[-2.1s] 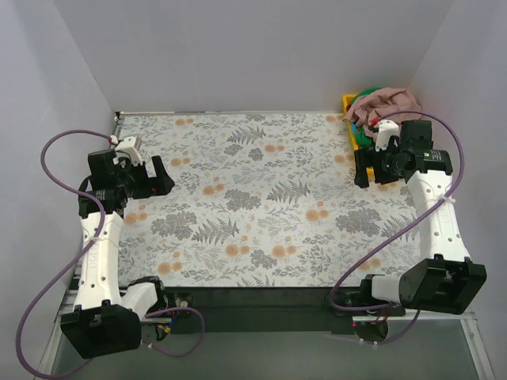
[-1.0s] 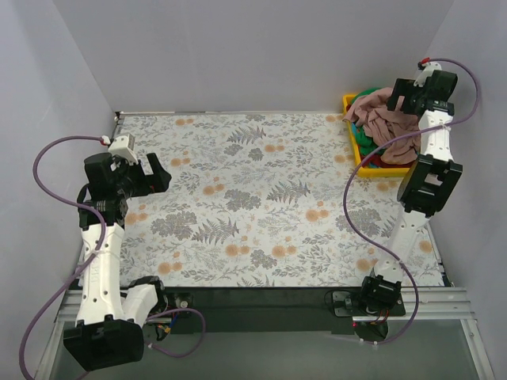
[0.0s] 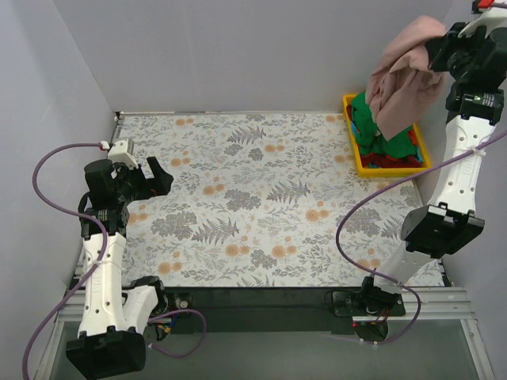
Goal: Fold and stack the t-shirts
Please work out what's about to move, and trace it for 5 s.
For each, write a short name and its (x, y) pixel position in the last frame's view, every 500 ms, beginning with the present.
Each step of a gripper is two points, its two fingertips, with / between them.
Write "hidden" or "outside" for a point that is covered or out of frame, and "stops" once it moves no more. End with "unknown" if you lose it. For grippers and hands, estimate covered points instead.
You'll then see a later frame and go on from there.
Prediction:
pink t-shirt: (404, 76) (350, 86) (316, 131) (294, 171) (277, 201) (278, 201) (269, 203) (260, 209) (256, 216) stops
robot's left gripper: (144, 180)/(172, 176) (143, 171)/(170, 167) (158, 175)/(183, 183) (192, 194)/(207, 202) (212, 167)/(226, 173) (229, 190)/(231, 191) (218, 198)/(219, 200) (196, 211)/(205, 227) (207, 201)/(216, 218) (235, 231)/(238, 249) (236, 251)/(238, 267)
robot's right gripper: (430, 41)/(430, 41) (370, 39)/(370, 39) (300, 167)/(317, 152) (330, 197)/(344, 192) (328, 199)/(339, 195) (336, 192)/(336, 192) (331, 144)/(331, 144) (258, 198)/(258, 198) (253, 195)/(256, 183) (300, 188)/(306, 185) (302, 197)/(308, 194)

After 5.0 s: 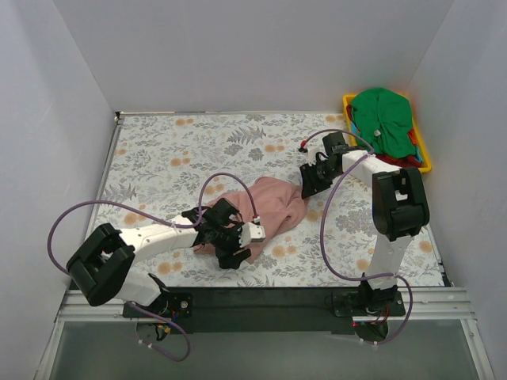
pink t-shirt: (256, 217) (256, 217) (251, 212) (241, 195) (236, 191) (236, 198) stops
robot's left gripper: (236, 251)/(239, 267) (246, 245)/(248, 250) (219, 194)/(221, 195) (147, 147)/(149, 148) (147, 162)/(149, 163) (148, 164)/(150, 165) (149, 165)/(150, 166) (150, 170)/(152, 170) stops
robot's right gripper: (302, 197)/(308, 194) (304, 198)/(306, 197) (317, 188)/(317, 188) (343, 146)/(343, 146) (309, 198)/(310, 197) (316, 199)/(319, 197) (303, 227)/(309, 220) (303, 221)/(303, 221) (314, 200)/(314, 200) (314, 203)/(319, 201) (303, 224)/(304, 223)

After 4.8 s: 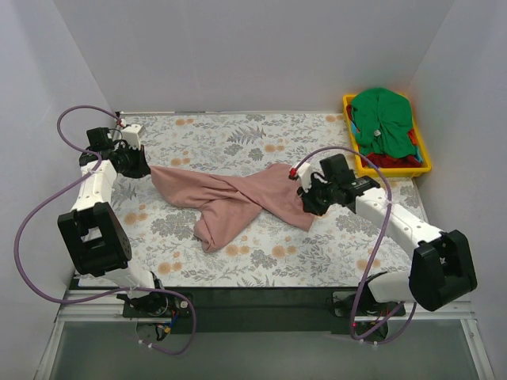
pink t-shirt: (236, 198) (236, 198) (236, 198) (237, 198) (238, 196) (238, 196) (238, 196) (238, 196) (238, 196) (227, 186) (243, 142)
robot's left gripper: (149, 171)/(151, 171) (149, 171)/(151, 172) (149, 171)/(151, 172) (149, 171)/(151, 172) (148, 168)/(150, 168) (148, 166)/(149, 167) (150, 167)/(151, 167) (151, 167)/(153, 167) (151, 167)/(153, 167) (146, 148)/(148, 148) (117, 72)/(119, 73)
robot's right gripper: (305, 209)/(305, 208) (304, 222)/(309, 213) (302, 196)/(310, 190) (308, 190)/(308, 190) (316, 173)/(316, 173) (320, 172)/(320, 172) (313, 177)/(327, 169) (301, 217)/(304, 210) (303, 220)/(307, 212) (313, 199)/(313, 199) (348, 78)/(348, 78)

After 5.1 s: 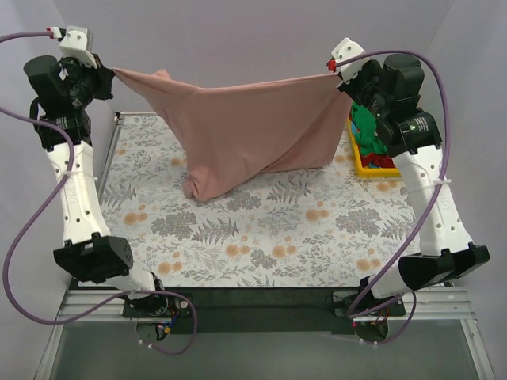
pink t-shirt: (250, 128) (240, 125) (248, 175) (245, 199) (238, 194) (232, 190) (232, 190) (232, 193) (233, 199) stops
robot's left gripper: (109, 70)/(112, 70) (12, 59)/(18, 59) (2, 42)/(7, 43) (123, 126)/(126, 126) (142, 131)/(144, 132) (125, 126)/(145, 127) (149, 173)/(157, 172) (149, 203)/(150, 203) (150, 122)/(158, 122) (181, 139)/(187, 139) (177, 137)/(183, 137)
robot's right gripper: (353, 72)/(353, 72) (443, 54)/(443, 54) (450, 28)/(450, 28) (322, 108)/(322, 108) (302, 114)/(303, 112) (309, 116)/(325, 98) (306, 153)/(314, 142) (307, 184)/(311, 178) (303, 185)/(308, 179) (281, 207)/(282, 205) (278, 217)/(278, 216)

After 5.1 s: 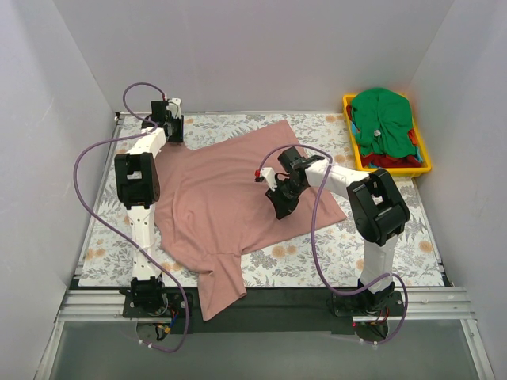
pink t-shirt: (233, 201) (232, 200) (231, 199) (231, 199) (231, 199) (232, 196) (231, 177) (230, 173) (228, 177) stops
robot's left gripper: (177, 139)/(183, 139) (180, 132)/(181, 132) (187, 125)/(188, 125) (183, 128)/(194, 128) (148, 180)/(156, 178) (155, 182)/(157, 181) (152, 163)/(160, 161) (164, 183)/(168, 183) (159, 222)/(162, 222) (149, 187)/(154, 187) (156, 222)/(159, 222)
robot's right gripper: (278, 218)/(278, 217) (277, 220)/(277, 219) (276, 221)/(276, 220) (282, 217)/(284, 213) (303, 191)/(305, 189) (310, 191)/(313, 189) (309, 171)/(314, 167) (317, 192)/(318, 191) (325, 212)/(325, 211) (322, 194)/(323, 193) (322, 211)/(323, 211)

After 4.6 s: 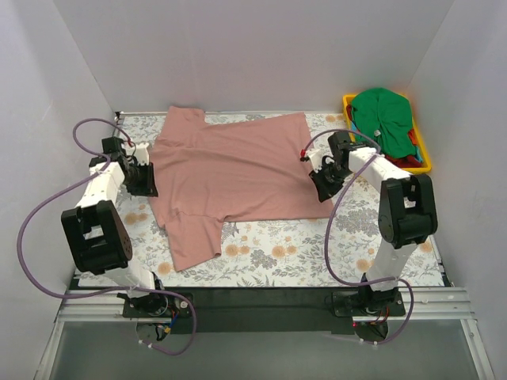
pink t-shirt: (228, 178) (230, 180) (233, 184) stops
robot's left gripper: (154, 195)/(158, 195) (154, 234)/(157, 234) (152, 198)/(155, 197) (162, 209)/(165, 209) (136, 226)/(141, 226) (156, 217)/(167, 219) (155, 224)/(163, 226) (156, 223)/(162, 223) (155, 224)/(158, 224) (158, 217)/(163, 218) (156, 224)/(161, 225)
robot's right gripper: (320, 200)/(321, 200) (324, 217)/(324, 216) (323, 210)/(325, 209) (320, 216)/(321, 214) (321, 215)/(322, 215) (321, 220)/(323, 219) stops

